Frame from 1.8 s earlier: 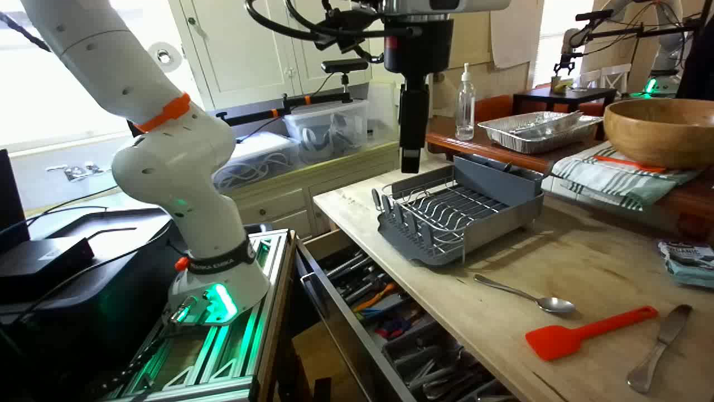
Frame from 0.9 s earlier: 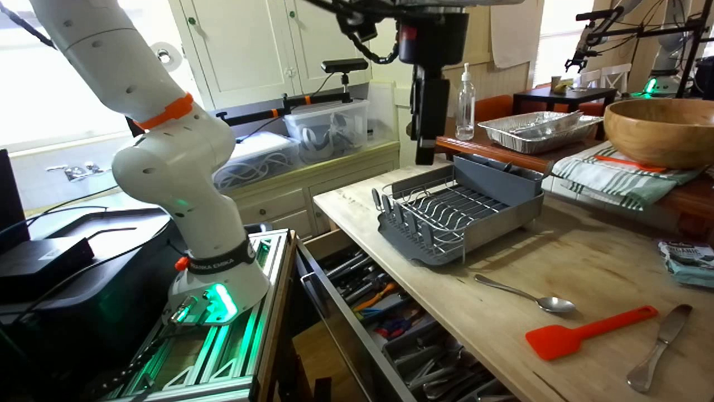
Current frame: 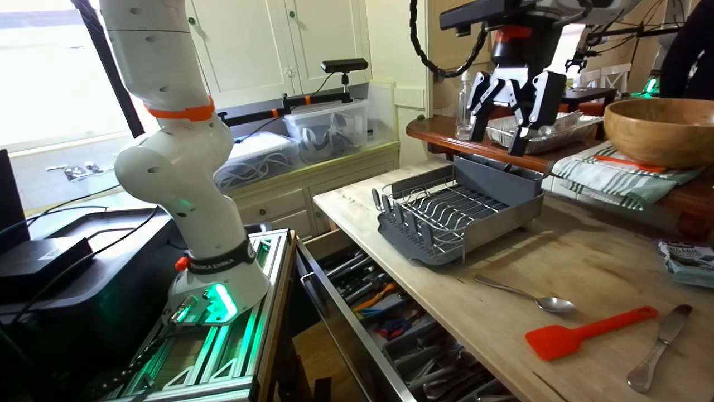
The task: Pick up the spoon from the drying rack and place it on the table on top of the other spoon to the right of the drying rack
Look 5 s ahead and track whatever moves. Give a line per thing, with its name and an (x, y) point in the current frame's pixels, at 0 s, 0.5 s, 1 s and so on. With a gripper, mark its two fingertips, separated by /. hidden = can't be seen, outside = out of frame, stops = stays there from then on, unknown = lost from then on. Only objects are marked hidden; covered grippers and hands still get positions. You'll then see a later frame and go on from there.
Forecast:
gripper: (515, 157)/(477, 144) (535, 150)/(492, 140) (600, 127)/(545, 131) (602, 129)/(548, 130) (602, 129)/(548, 129) (574, 130)/(533, 125) (539, 145)/(508, 134) (539, 145)/(508, 133) (523, 162)/(495, 149) (521, 165)/(493, 153) (521, 169)/(493, 157)

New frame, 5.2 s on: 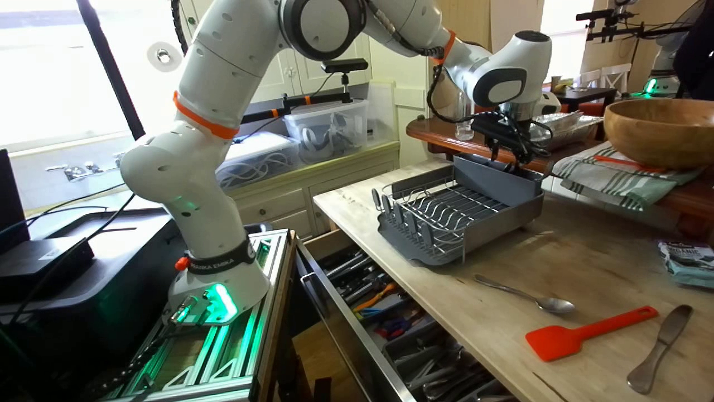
metal spoon with rounded handle: (495, 183) (495, 183) (494, 180) (493, 170) (494, 158) (494, 147) (494, 141) (498, 135) (499, 145) (488, 160) (483, 170)
gripper: (517, 170)/(495, 161) (506, 169)/(500, 167) (506, 165)/(503, 164) (507, 159)/(504, 158) (512, 146)/(509, 145) (513, 135)/(510, 134) (513, 131)/(510, 129) (517, 127)/(513, 125) (519, 137)/(516, 136) (509, 154)/(506, 153) (504, 162)/(501, 160)

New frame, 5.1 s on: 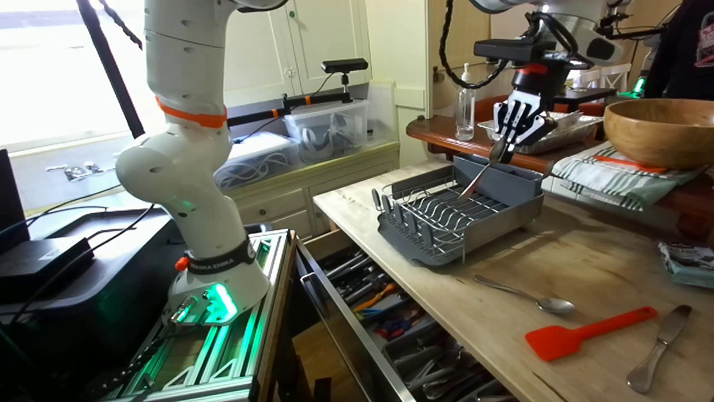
metal spoon with rounded handle: (482, 171) (477, 193) (476, 215) (483, 236) (495, 253) (506, 269) (518, 281) (530, 283) (536, 283) (538, 283) (531, 285)
gripper: (504, 164)/(501, 162) (500, 187)/(497, 185) (496, 212)/(494, 209) (505, 237)/(502, 235) (519, 251)/(516, 248) (530, 265)/(527, 262) (542, 277)/(538, 274) (556, 277)/(552, 275) (564, 277)/(560, 275) (569, 278)/(565, 276) (564, 282)/(560, 279)

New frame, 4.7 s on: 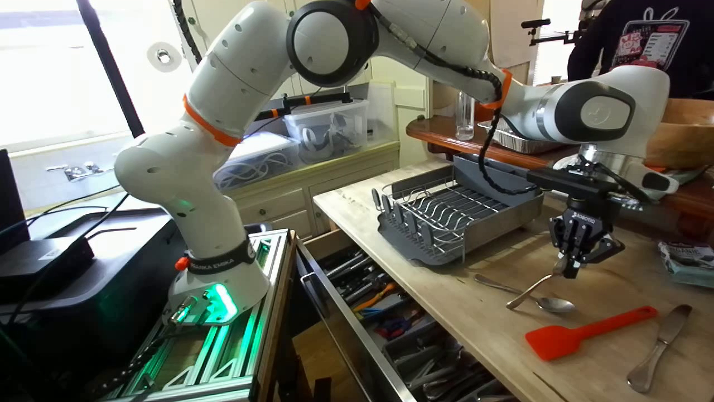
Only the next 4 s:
metal spoon with rounded handle: (539, 284) (524, 287) (510, 290) stops
gripper: (570, 279)/(566, 276) (556, 286)/(552, 283) (544, 293)/(540, 290) (539, 296)/(536, 294) (541, 300)/(531, 293) (561, 296)/(531, 277) (592, 256)/(554, 240) (587, 213)/(552, 201) (553, 172)/(525, 161)

